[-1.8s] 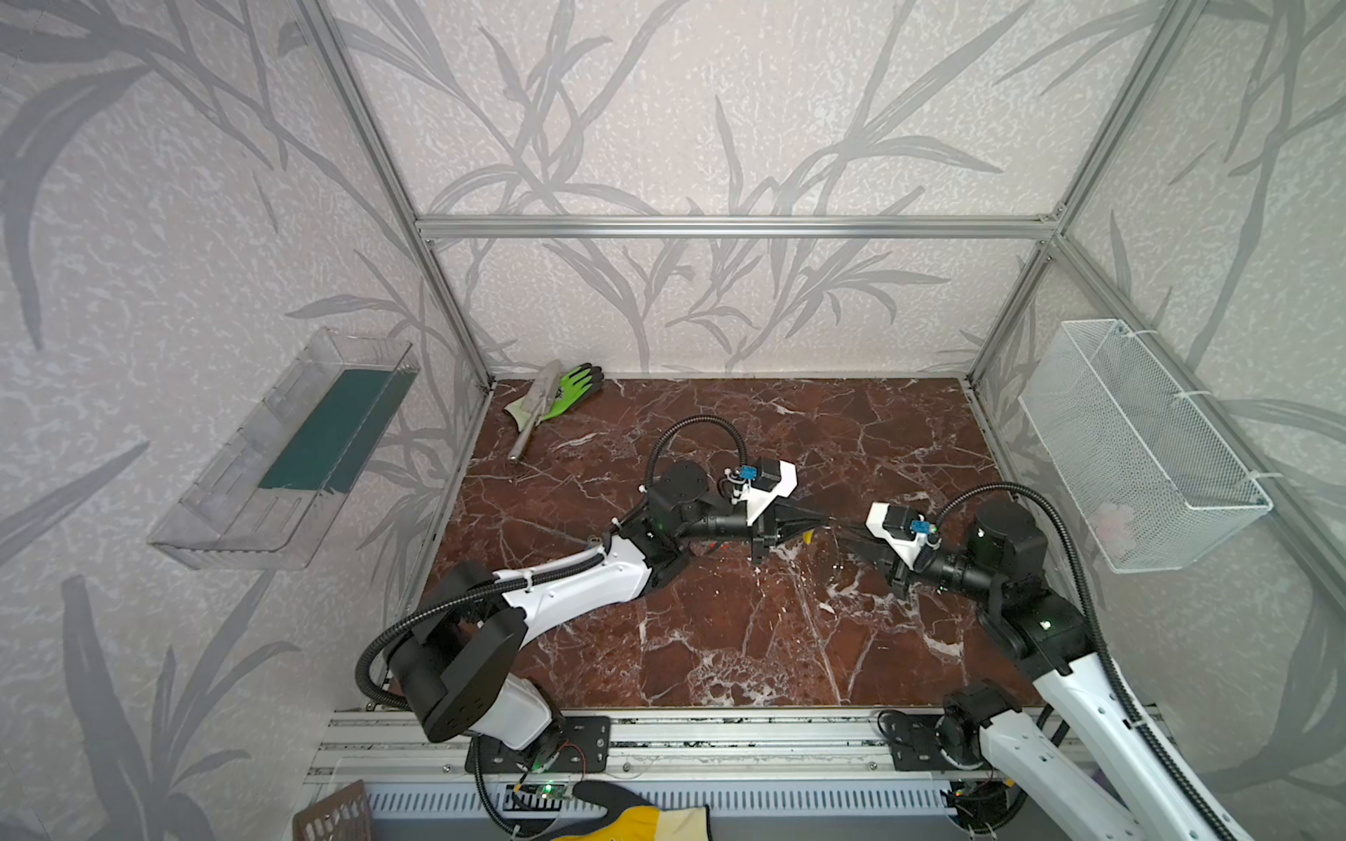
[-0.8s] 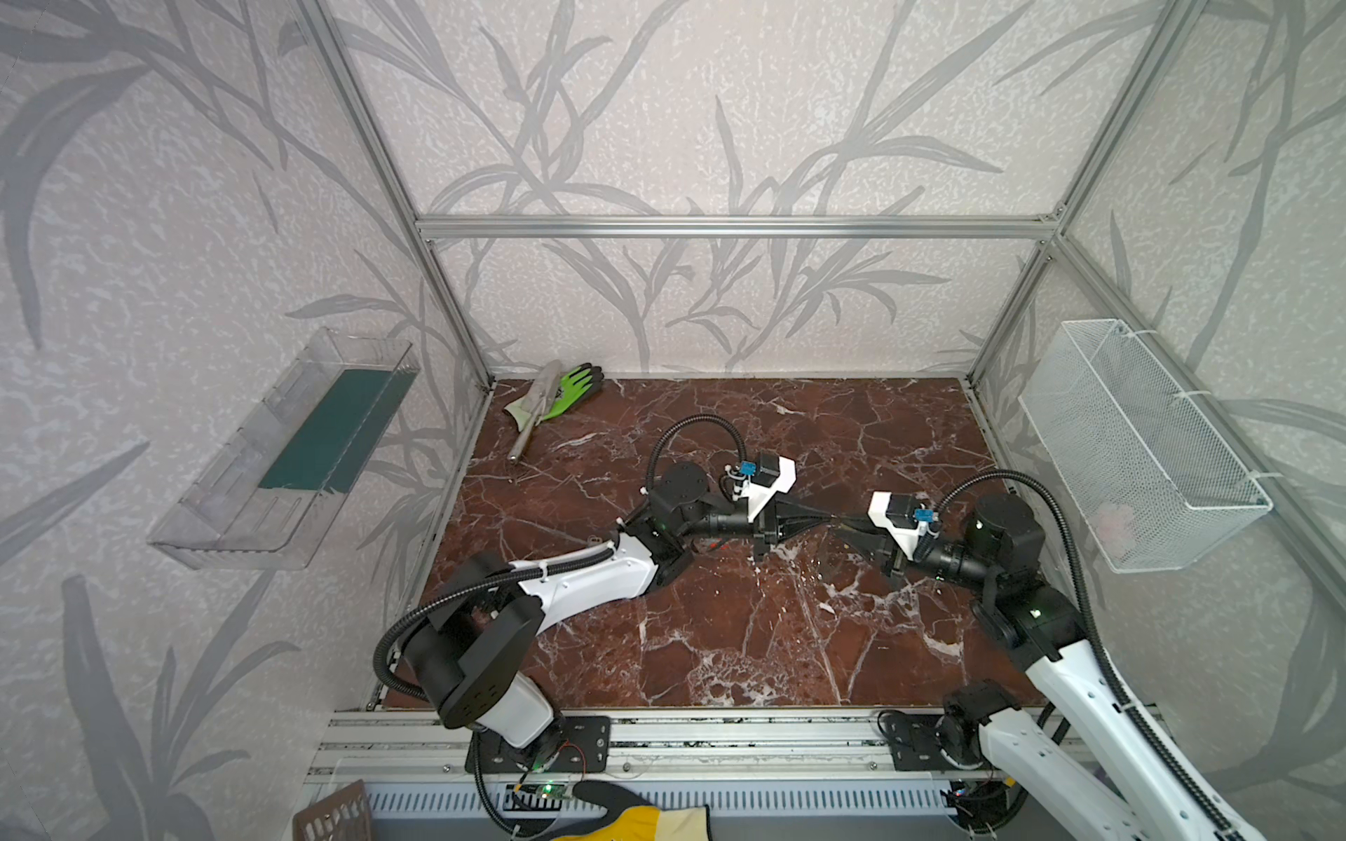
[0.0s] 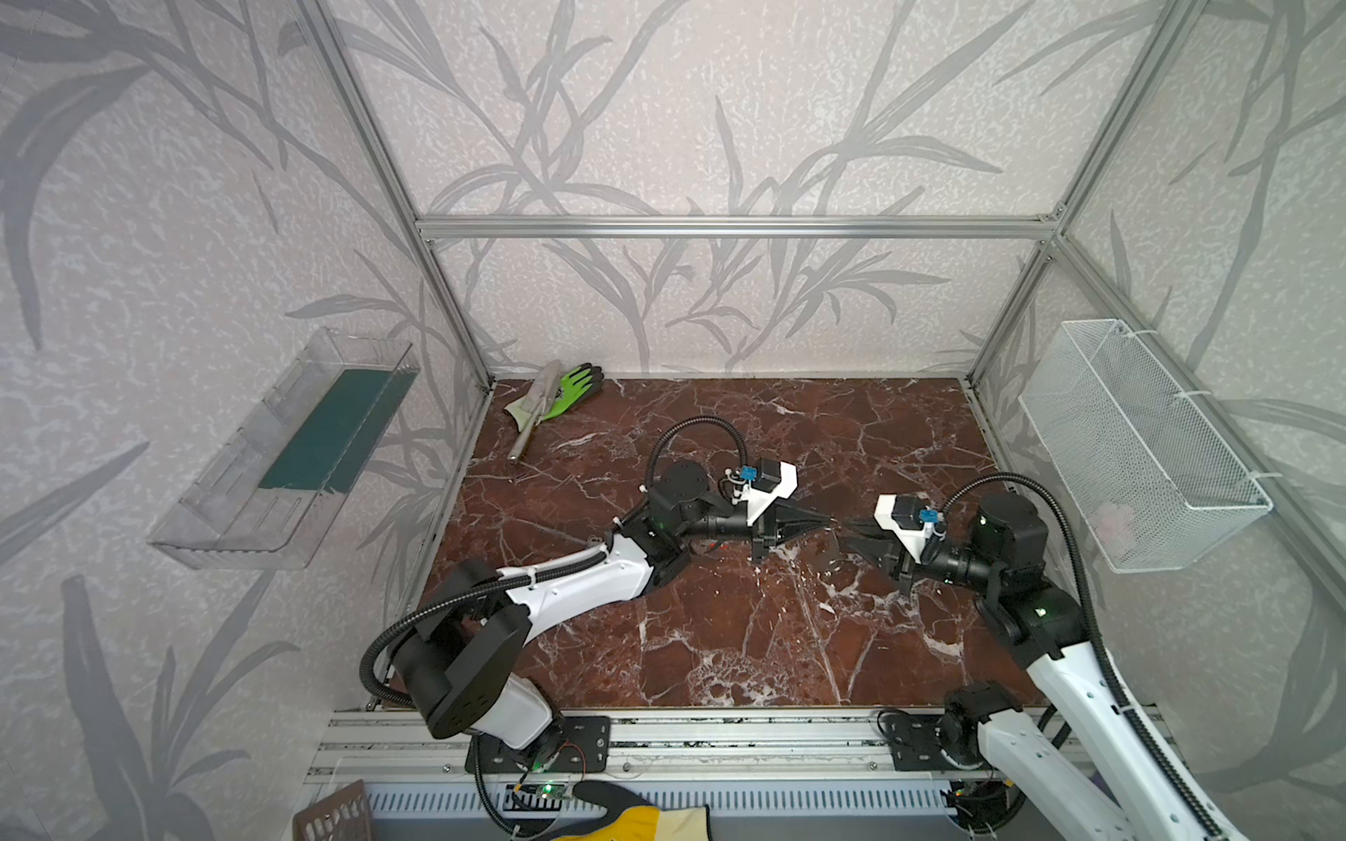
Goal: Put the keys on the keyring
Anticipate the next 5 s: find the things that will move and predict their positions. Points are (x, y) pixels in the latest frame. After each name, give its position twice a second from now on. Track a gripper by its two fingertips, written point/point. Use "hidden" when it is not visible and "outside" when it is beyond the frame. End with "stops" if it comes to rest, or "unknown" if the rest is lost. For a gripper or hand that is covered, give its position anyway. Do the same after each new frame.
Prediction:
keyring with yellow tab: (829, 540) (827, 527) (830, 519) (828, 520) (827, 521) (824, 519) (824, 510) (825, 504) (833, 519) (833, 522) (835, 533)
left gripper: (831, 517)/(831, 524) (827, 506)/(827, 512) (829, 492)/(831, 498) (831, 493)/(833, 499) (831, 495)/(833, 502) (829, 498)/(831, 505) (830, 491)/(832, 498) (833, 487)/(835, 493) (837, 505)/(837, 511) (835, 507)/(835, 514) (829, 518)/(829, 524)
right gripper: (839, 524)/(837, 538) (851, 523)/(842, 546) (862, 510)/(845, 533) (850, 506)/(840, 521) (840, 505)/(834, 516) (831, 507)/(827, 515) (849, 504)/(841, 523) (863, 501)/(851, 527) (845, 503)/(841, 513) (839, 507)/(837, 513) (839, 514)/(837, 520)

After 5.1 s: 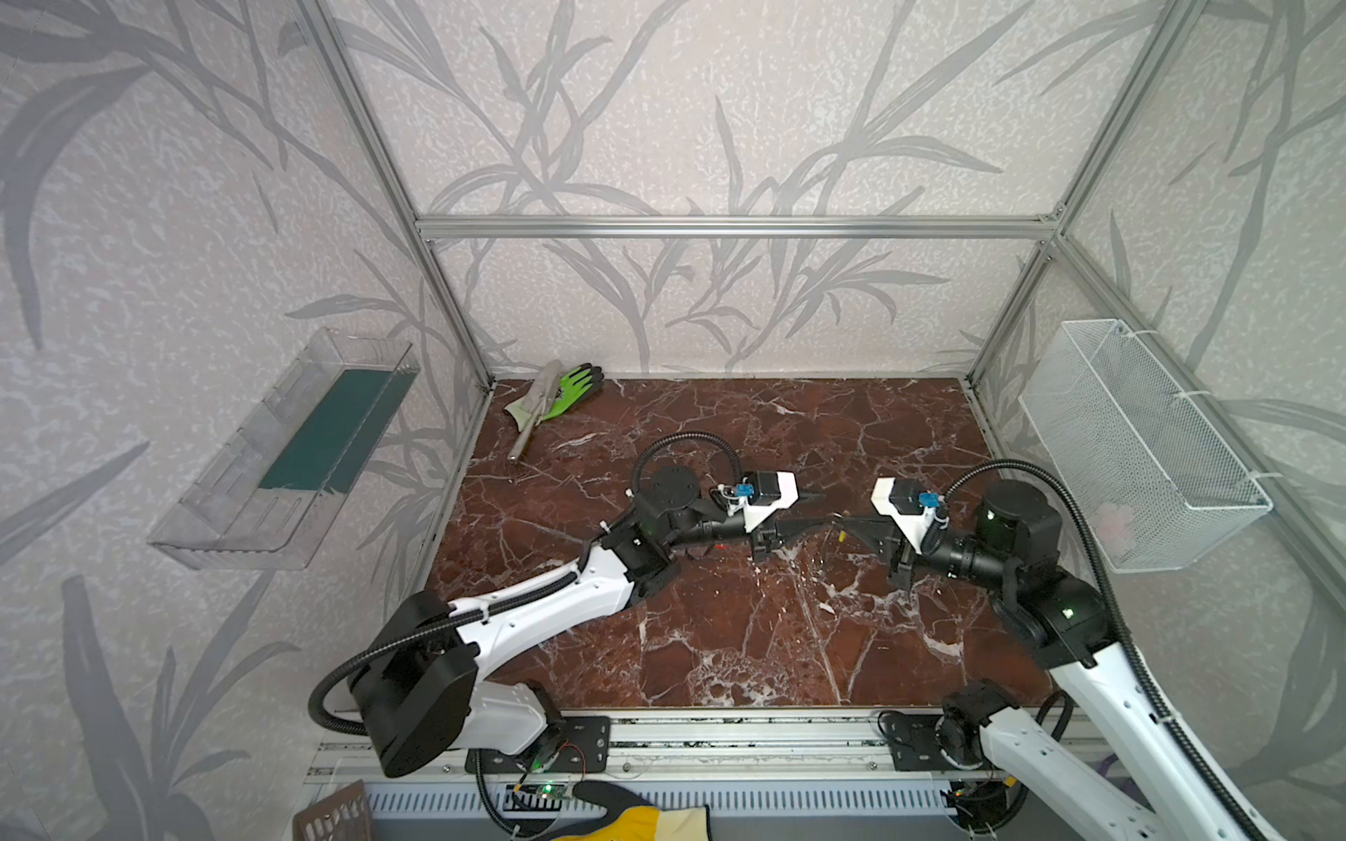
keyring with yellow tab: (835, 534) (829, 534) (833, 536) (834, 534) (836, 522) (835, 504) (840, 508) stops

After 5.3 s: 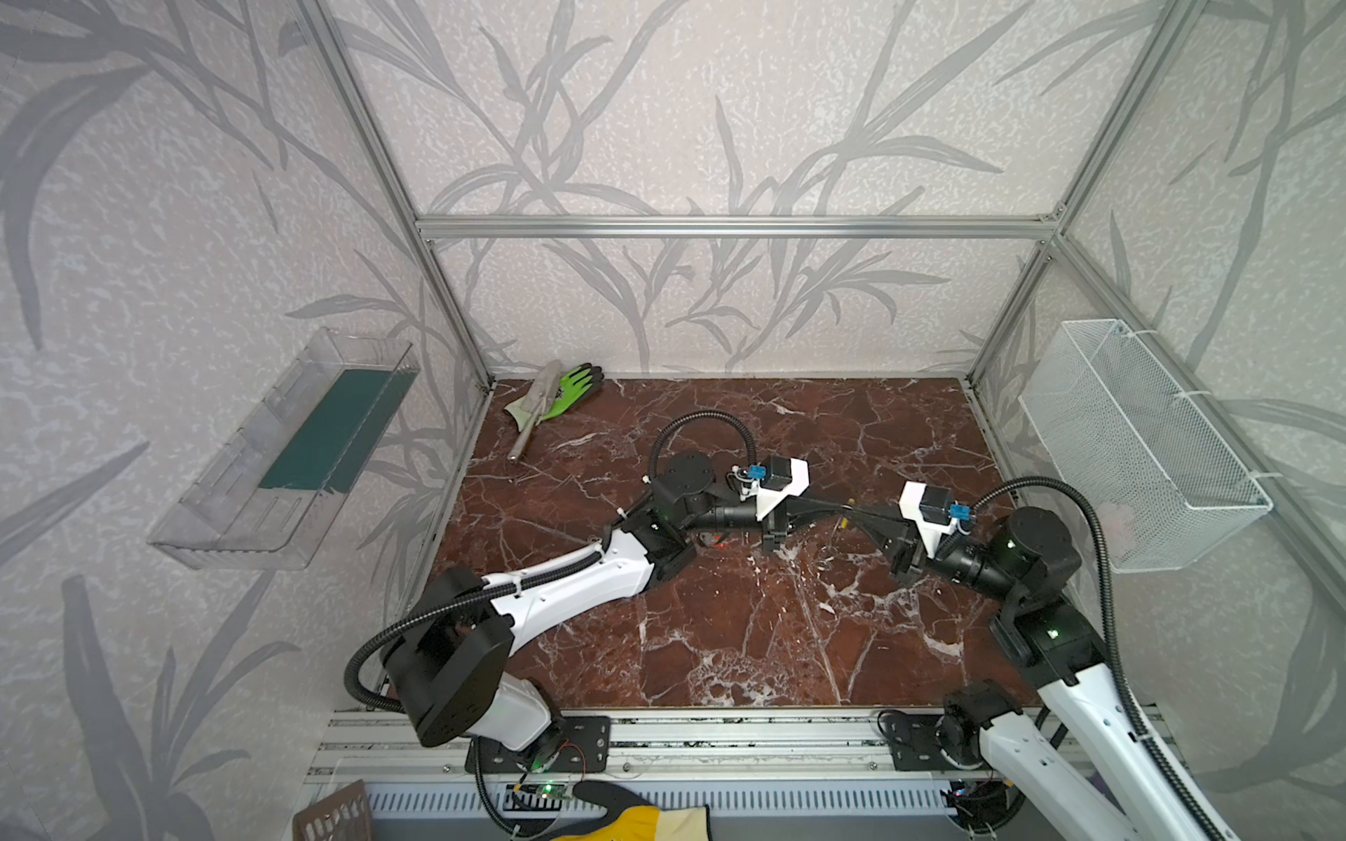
keyring with yellow tab: (841, 519) (834, 528) (830, 533) (829, 535) (829, 536) (820, 540) (809, 537) (738, 503) (678, 478) (671, 472) (670, 471)
left gripper: (843, 505)/(843, 511) (834, 517)/(834, 523) (829, 525)/(829, 532) (829, 529)/(829, 535) (829, 530)/(829, 536) (816, 533)/(816, 540) (803, 541)/(803, 548) (732, 491)/(736, 498) (669, 456)/(673, 461) (659, 448)/(663, 453) (658, 446)/(663, 450)
right gripper: (845, 507)/(843, 513) (841, 516)/(841, 523) (837, 524)/(837, 531) (833, 531)/(833, 537) (831, 534)/(831, 540) (847, 547)/(845, 557) (846, 536)/(840, 557) (793, 538)/(788, 550) (726, 531)/(720, 541) (703, 533)/(704, 544) (724, 565)/(731, 576)

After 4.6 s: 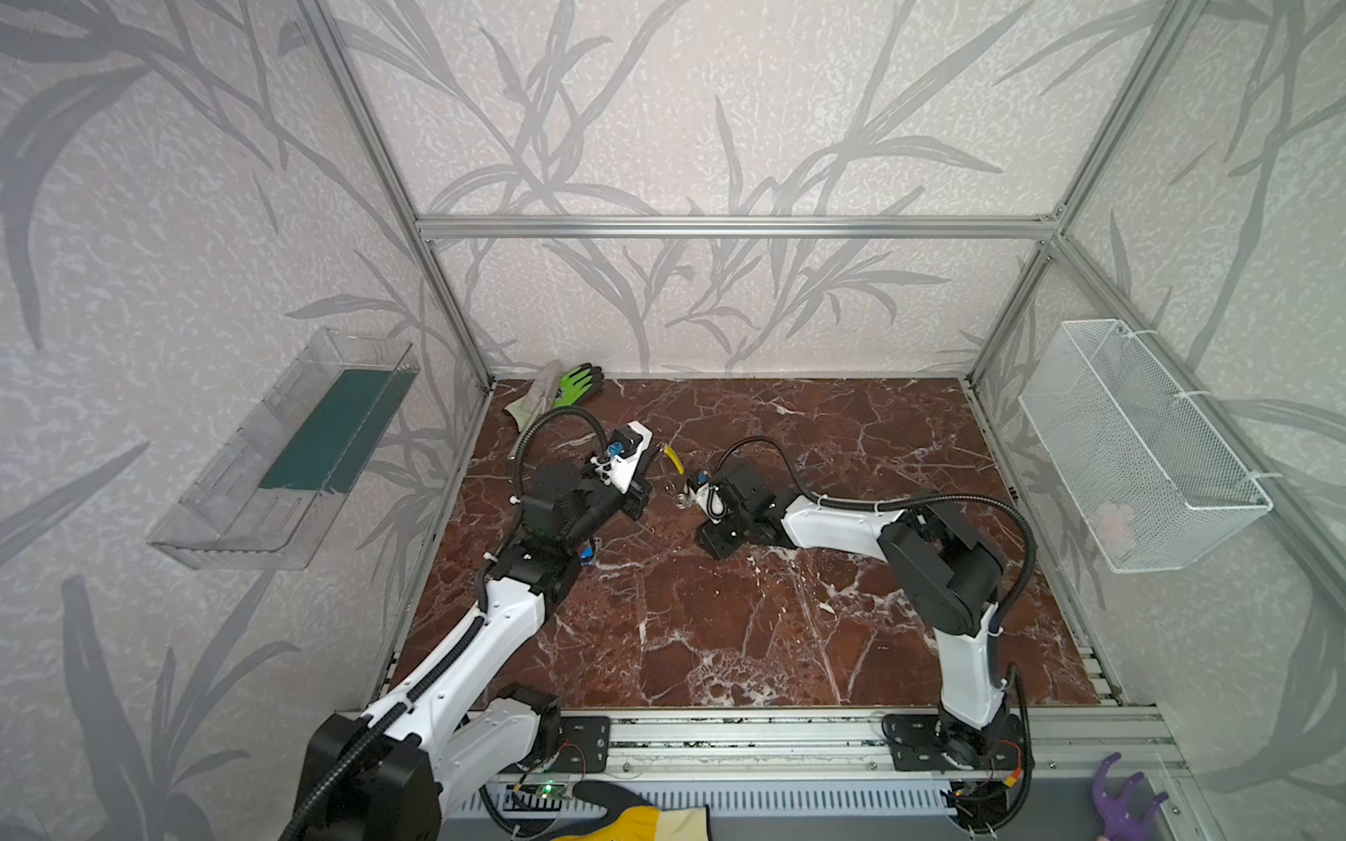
right gripper: (700, 534)/(702, 545) (728, 570)/(735, 581) (739, 589)/(750, 601) (730, 586)/(742, 596) (730, 587)/(742, 596) (732, 586)/(744, 595) (734, 584)/(744, 593) (736, 570)/(747, 580) (738, 582)/(747, 589) stops

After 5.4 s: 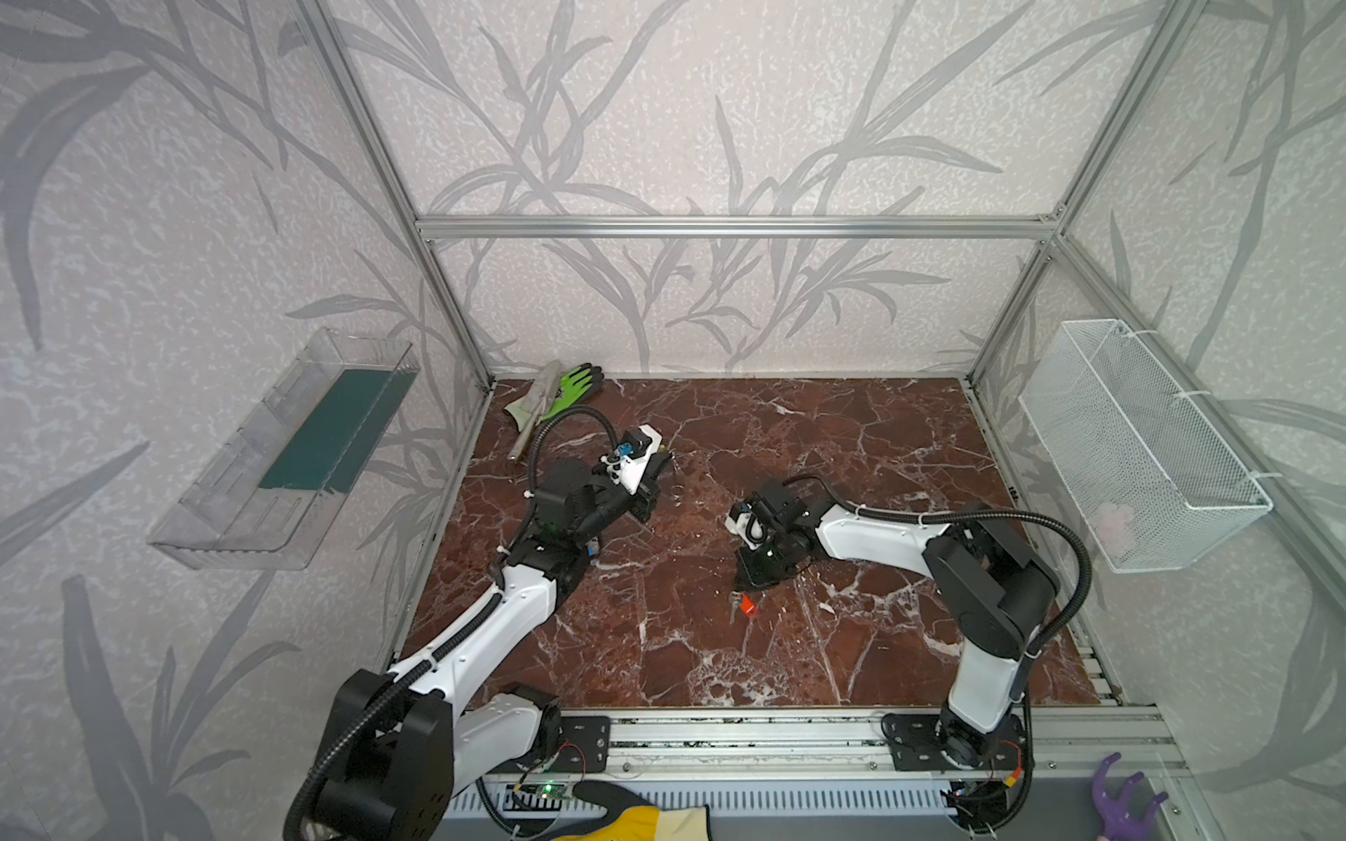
keyring with yellow tab: (675, 475) (679, 473) (718, 475) (763, 491) (781, 496) (796, 501) stops
red-headed key: (744, 603) hidden (793, 534) (804, 514) (808, 519) (810, 522) (810, 521) stops
left gripper: (667, 452)/(671, 456) (670, 452)/(674, 456) (710, 457)/(714, 463) (757, 478)/(759, 484) (777, 489)/(779, 496) (792, 497)/(794, 504) stops
right gripper: (736, 591)/(742, 593) (741, 572)/(748, 575) (783, 536)/(786, 542) (810, 513)/(810, 519) (813, 513)/(813, 519) (813, 508)/(813, 514) stops

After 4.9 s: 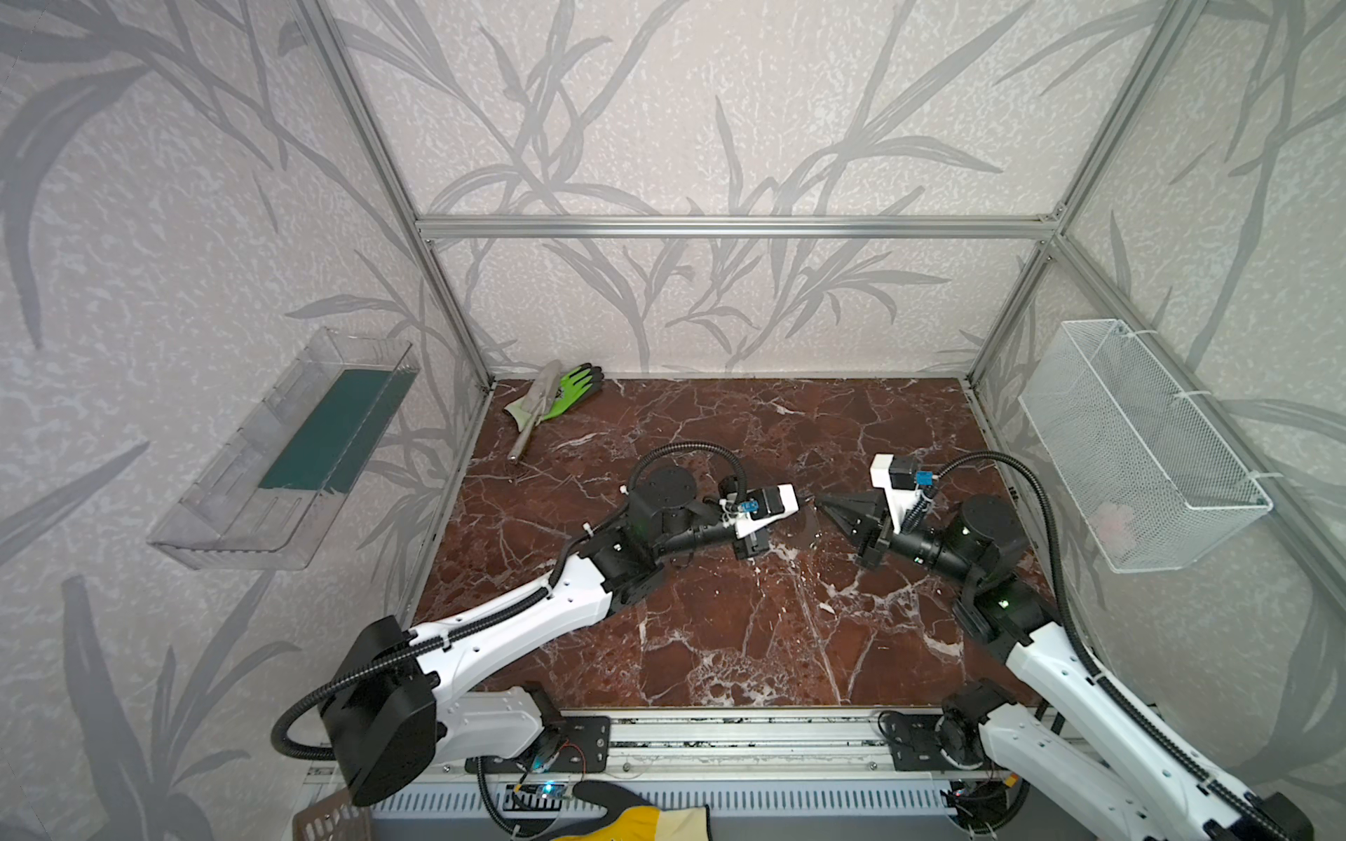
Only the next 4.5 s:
right gripper: (814, 496)/(814, 502) (829, 496)/(827, 512) (828, 494)/(827, 511) (819, 495)/(819, 508) (814, 497)/(814, 507) (815, 499)/(815, 507) (818, 504)/(818, 511) (813, 517)/(813, 525) (816, 521)/(816, 532) (829, 511)/(822, 532)

